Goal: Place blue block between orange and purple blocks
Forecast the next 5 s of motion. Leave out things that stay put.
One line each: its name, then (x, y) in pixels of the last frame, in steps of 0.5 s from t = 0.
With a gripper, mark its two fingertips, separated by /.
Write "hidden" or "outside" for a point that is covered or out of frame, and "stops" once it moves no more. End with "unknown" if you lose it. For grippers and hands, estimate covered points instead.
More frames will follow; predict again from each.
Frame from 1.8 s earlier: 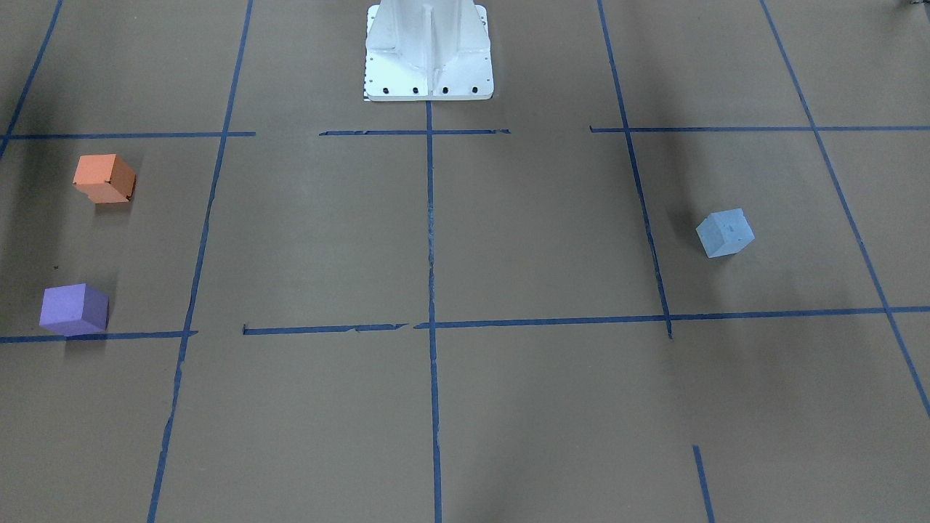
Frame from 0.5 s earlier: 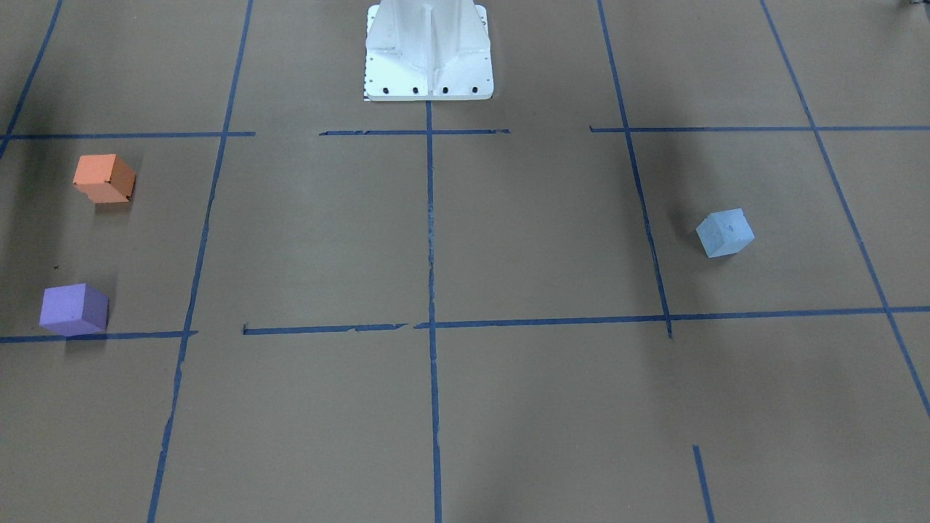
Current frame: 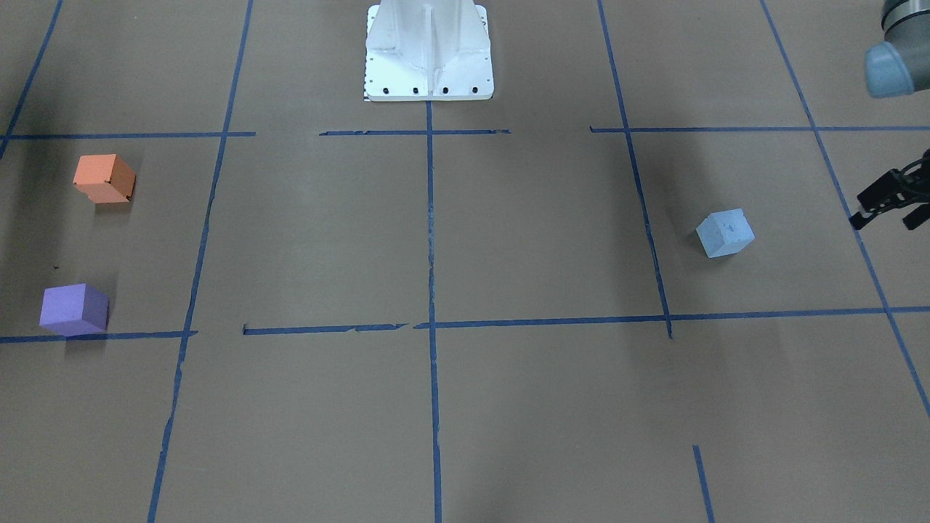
light blue block: (725, 232) (725, 232) (725, 232) (711, 239) (685, 252) (632, 257) (529, 250) (442, 244) stops
robot's left gripper: (907, 226)/(858, 225) (792, 235)/(749, 242) (750, 235)/(707, 240) (746, 237)/(703, 242) (723, 248)/(697, 250) (629, 268)/(601, 267) (499, 253)/(471, 254) (455, 252)/(426, 254) (474, 247)/(423, 250) (611, 268)/(553, 265) (867, 272)/(804, 262)

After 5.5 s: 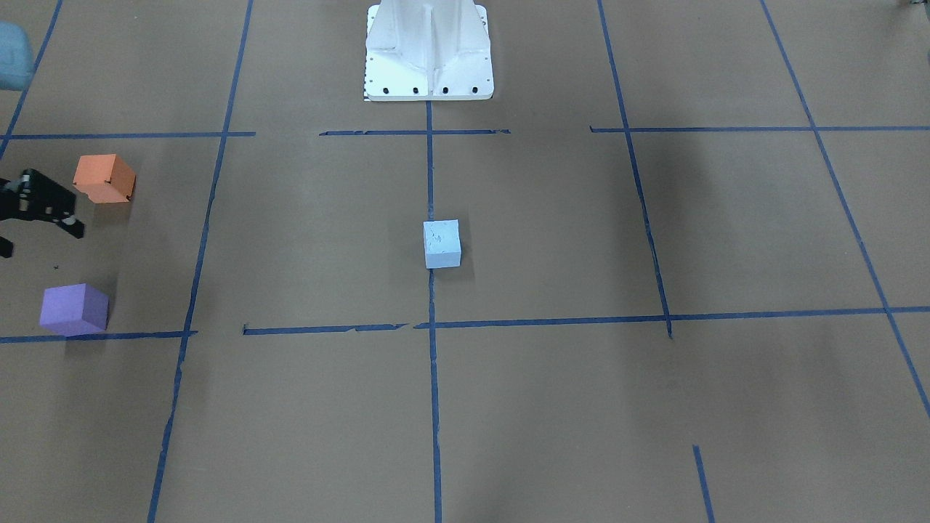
light blue block: (442, 244) (442, 244) (442, 244) (442, 244) (442, 244) (442, 244) (354, 243) (244, 242) (141, 241) (122, 241) (103, 241)
robot's right gripper: (83, 234)/(18, 252) (271, 227)/(212, 242) (428, 237)/(371, 243) (473, 243)/(420, 246) (464, 249)/(414, 250) (461, 252)/(421, 253) (446, 264)/(418, 264) (313, 257)/(283, 258) (158, 242)/(126, 245) (109, 233)/(78, 234) (107, 242)/(72, 244)

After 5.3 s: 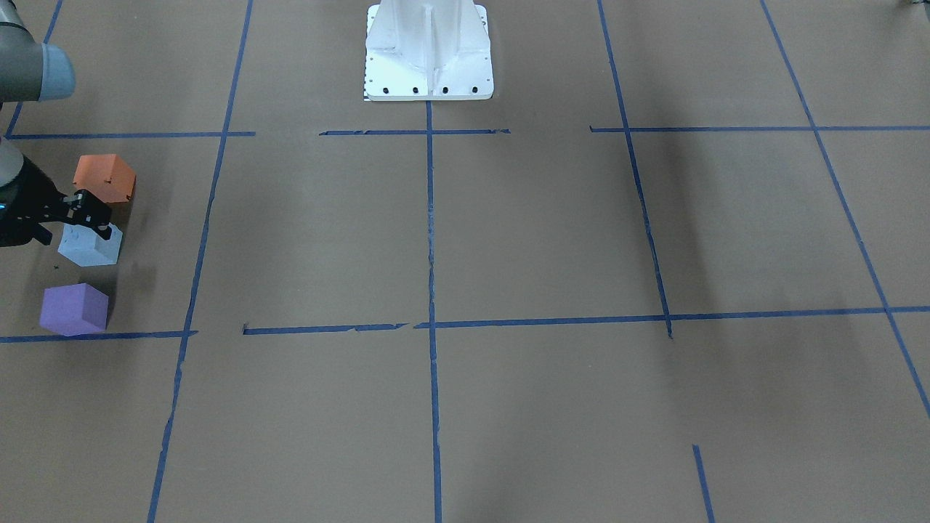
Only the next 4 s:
robot's right gripper: (106, 238)/(54, 243) outside outside outside stops

